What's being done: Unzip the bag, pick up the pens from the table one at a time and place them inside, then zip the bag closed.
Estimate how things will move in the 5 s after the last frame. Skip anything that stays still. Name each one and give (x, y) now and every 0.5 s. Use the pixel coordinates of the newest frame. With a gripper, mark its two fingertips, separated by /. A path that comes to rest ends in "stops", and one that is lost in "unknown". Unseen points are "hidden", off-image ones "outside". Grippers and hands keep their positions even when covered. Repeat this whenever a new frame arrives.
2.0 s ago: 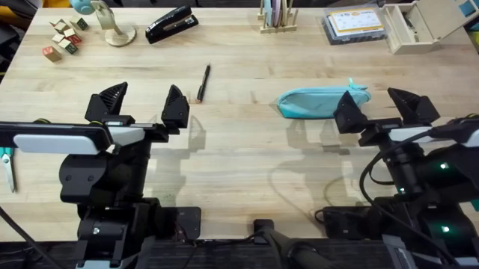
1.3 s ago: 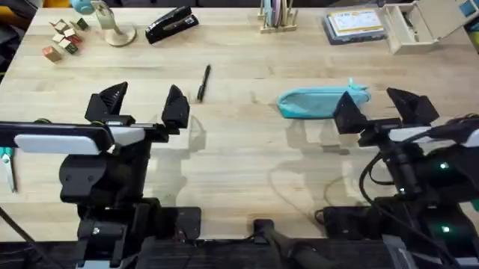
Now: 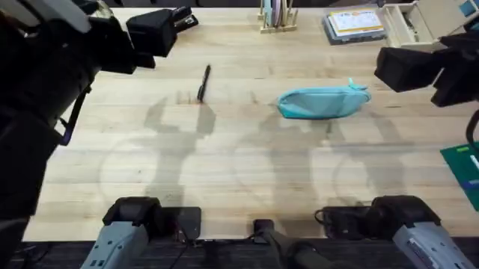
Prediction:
robot's left gripper: (99, 4)/(158, 11) (194, 32)/(232, 63) (274, 53)/(296, 89) (287, 68)/(306, 101) (289, 63)/(308, 97) (293, 73)/(309, 102) (294, 82)/(305, 102) (299, 93)/(300, 93) stops
robot's right gripper: (387, 45)/(445, 35) (386, 47)/(445, 35) (386, 47)/(445, 35) (386, 48)/(445, 35) (386, 48)/(445, 35) (386, 48)/(445, 35) (386, 48)/(445, 35) (385, 50)/(444, 37) (376, 58)/(429, 47) (360, 48)/(406, 42) (352, 60)/(392, 58)

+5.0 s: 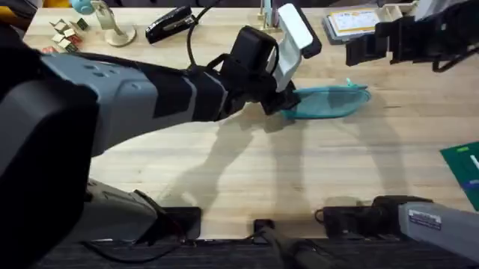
robot's right gripper: (352, 60)/(392, 58) (339, 73)/(374, 72) (338, 83)/(364, 82) (352, 88)/(352, 88) (350, 85)/(350, 85) (352, 75)/(353, 75) (324, 76)/(324, 76) (298, 78)/(298, 78) (286, 81)/(305, 77) (301, 83)/(334, 68) (318, 87)/(353, 66)

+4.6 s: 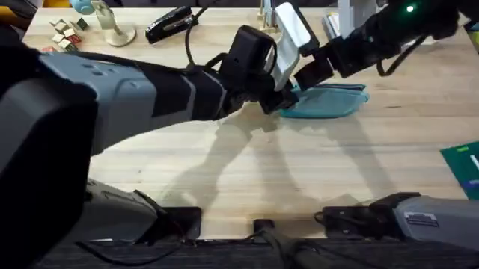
robot's left gripper: (298, 92)/(298, 93) (297, 90)/(300, 95) (291, 77)/(307, 106) (278, 55)/(298, 87) (261, 59)/(280, 98) stops
robot's right gripper: (305, 83)/(338, 67) (320, 87)/(356, 65) (330, 87)/(368, 61) (330, 86)/(363, 52) (353, 63)/(391, 28) (363, 71)/(380, 19) (367, 70)/(375, 31) (357, 74)/(357, 74) (346, 82)/(346, 82) (333, 85)/(333, 85) (325, 92)/(325, 92)

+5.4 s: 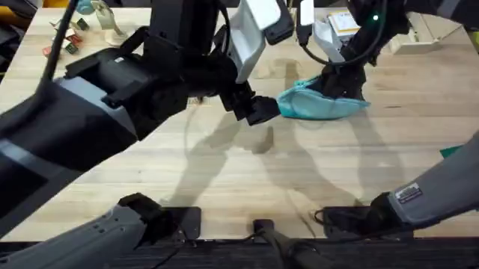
robot's left gripper: (259, 59)/(278, 97) (259, 59)/(278, 97) (257, 64)/(276, 102) (247, 59)/(268, 95) (204, 39)/(239, 65) (162, 37)/(203, 49) (165, 42)/(205, 54) (177, 51)/(211, 61) (192, 76)/(221, 81) (199, 79)/(214, 81) (208, 78)/(208, 78)
robot's right gripper: (320, 96)/(320, 96) (321, 109)/(319, 83) (325, 107)/(324, 81) (347, 88)/(354, 47) (373, 85)/(396, 30) (388, 94)/(428, 37) (387, 105)/(424, 51) (387, 105)/(424, 51) (387, 105)/(424, 51) (387, 105)/(424, 51) (388, 109)/(423, 56)

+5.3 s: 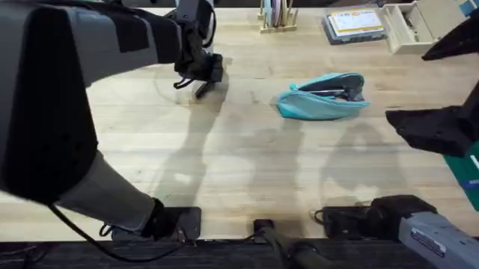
black pen: (209, 80) (250, 62) (299, 45) (354, 32) hidden hidden hidden hidden hidden hidden hidden
robot's left gripper: (213, 77)/(213, 77) (247, 55)/(247, 55) (301, 39)/(301, 39) (355, 27)/(356, 27) (367, 50)/(367, 50) (333, 92)/(333, 92) (320, 96)/(331, 106) (316, 89)/(339, 111) (330, 57)/(362, 85) (312, 35)/(349, 72) (236, 38)/(273, 73)
robot's right gripper: (388, 109)/(423, 56) (398, 114)/(441, 56) (406, 134)/(451, 74) (404, 138)/(448, 77) (404, 139)/(447, 78) (404, 139)/(447, 78) (404, 142)/(446, 81) stops

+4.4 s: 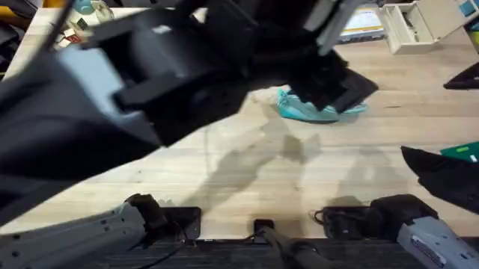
robot's left gripper: (320, 35)/(358, 72) (243, 34)/(280, 69) (225, 39)/(253, 80) (229, 52)/(253, 90) (230, 55)/(249, 97) (247, 56)/(254, 95) (247, 54)/(253, 86) (248, 67)/(253, 95) (240, 63)/(246, 90) stops
robot's right gripper: (404, 145)/(445, 84) (404, 145)/(445, 84) (404, 145)/(445, 84) (404, 154)/(443, 94) (396, 148)/(433, 86) (386, 139)/(417, 78) (379, 152)/(404, 90) (366, 136)/(390, 82) (322, 106)/(342, 70) (284, 82)/(305, 63) (275, 86)/(291, 61)

